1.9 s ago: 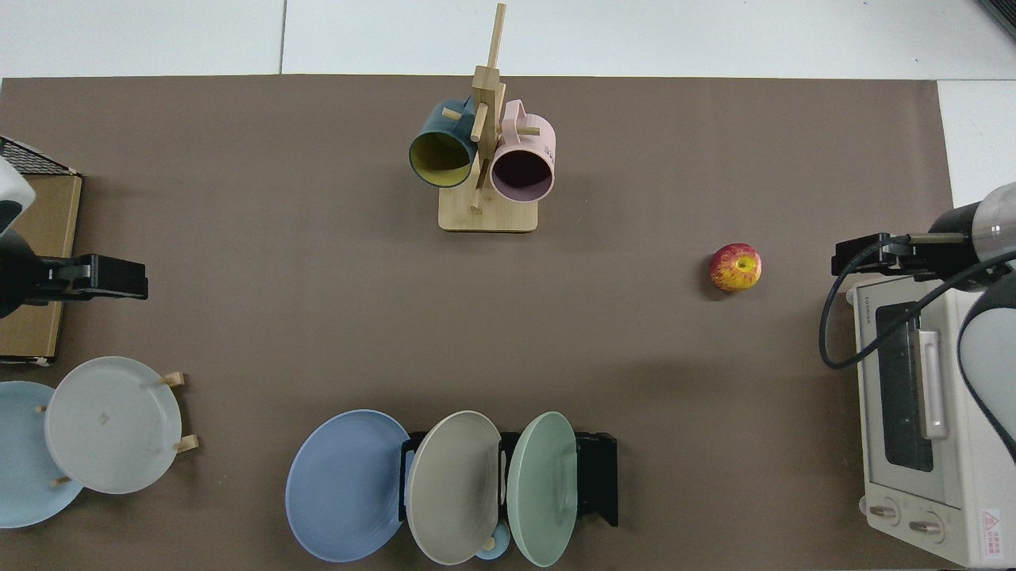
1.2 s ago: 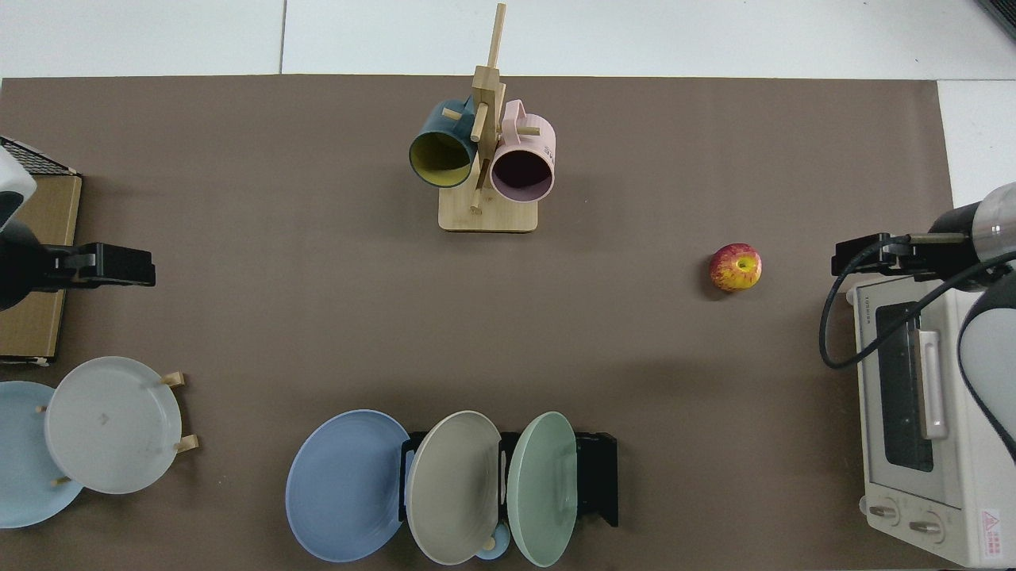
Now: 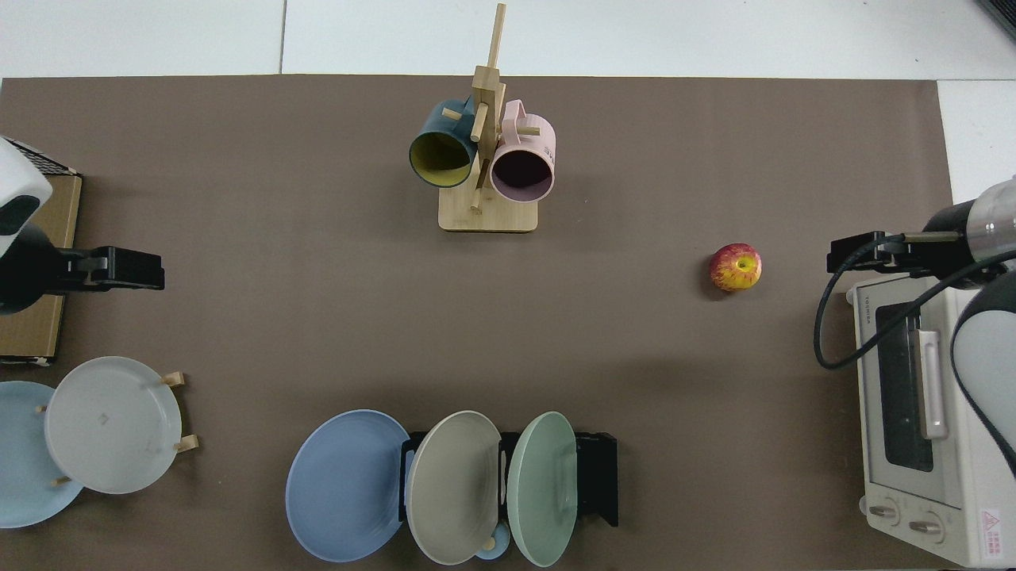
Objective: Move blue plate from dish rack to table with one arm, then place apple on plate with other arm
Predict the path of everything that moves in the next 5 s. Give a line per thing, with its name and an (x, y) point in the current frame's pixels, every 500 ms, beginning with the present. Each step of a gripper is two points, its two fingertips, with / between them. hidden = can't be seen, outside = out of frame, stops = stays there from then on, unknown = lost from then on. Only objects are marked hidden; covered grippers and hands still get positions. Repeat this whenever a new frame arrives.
blue plate: (348, 485) (348, 485) (348, 485) (348, 485) (348, 485) (348, 485) (348, 485) (344, 473) (320, 430) (284, 328) (341, 267)
red-yellow apple: (735, 266) (735, 266) (735, 266) (735, 266) (735, 266) (735, 266) (735, 266) (736, 264) (748, 249) (786, 236) (841, 253)
robot's left gripper: (157, 280)/(67, 286) (222, 321)/(129, 330) (304, 443)/(216, 452) (316, 458)/(240, 467) (325, 456)/(253, 461) (314, 454)/(259, 456) (304, 458)/(287, 458) (303, 472)/(297, 472) (258, 451)/(252, 451) (207, 329)/(201, 330) (270, 285)/(266, 287)
robot's right gripper: (913, 269)/(835, 264) (915, 226)/(837, 221) (898, 206)/(822, 202) (891, 203)/(815, 199) (832, 196)/(763, 195) (792, 235)/(732, 234) (764, 264)/(710, 264) (756, 269)/(715, 269) (761, 244)/(719, 243) (809, 233)/(760, 232) (858, 253)/(801, 252)

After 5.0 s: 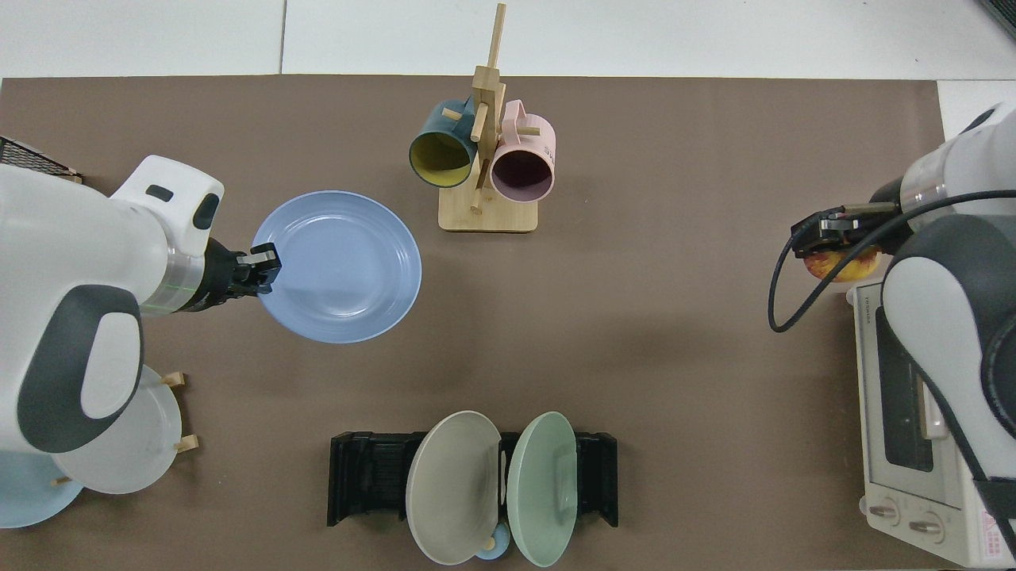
blue plate: (336, 266) (448, 285) (474, 319) (487, 335) stops
red-yellow apple: (841, 252) (835, 274) (833, 277) (831, 278) (830, 278) (829, 278) (808, 274) (680, 299) hidden hidden (498, 343)
robot's left gripper: (266, 286)/(262, 288) (391, 297)/(387, 298) (418, 331)/(415, 332) (432, 342)/(428, 343) (445, 338)/(408, 346) (368, 304)/(302, 317) (218, 307)/(137, 316) (139, 328)/(47, 336) (139, 326)/(48, 334) (120, 322)/(26, 331) (120, 323)/(26, 332)
robot's right gripper: (858, 251)/(801, 250) (852, 272)/(797, 271) (848, 274)/(793, 273) (847, 274)/(793, 273) (846, 275)/(792, 274) (845, 275)/(791, 274) (843, 275)/(789, 274) (712, 289)/(657, 280) (543, 330)/(494, 316) (517, 333)/(476, 321) (514, 348)/(472, 333)

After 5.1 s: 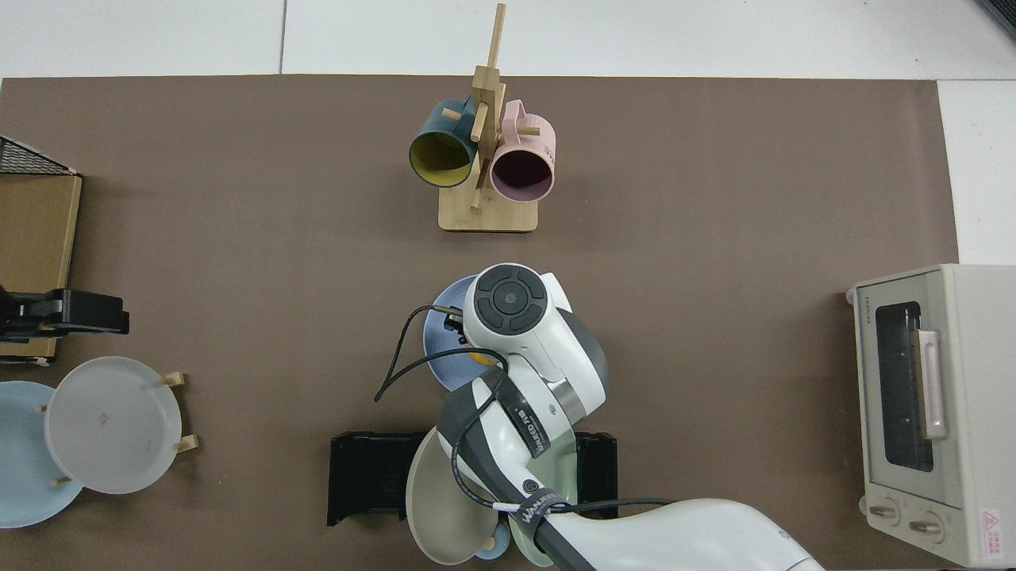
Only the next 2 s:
robot's right gripper: (515, 350)/(471, 334) (577, 300)/(515, 288) (796, 229)/(727, 227) (919, 243)/(843, 248) (908, 260)/(831, 269)

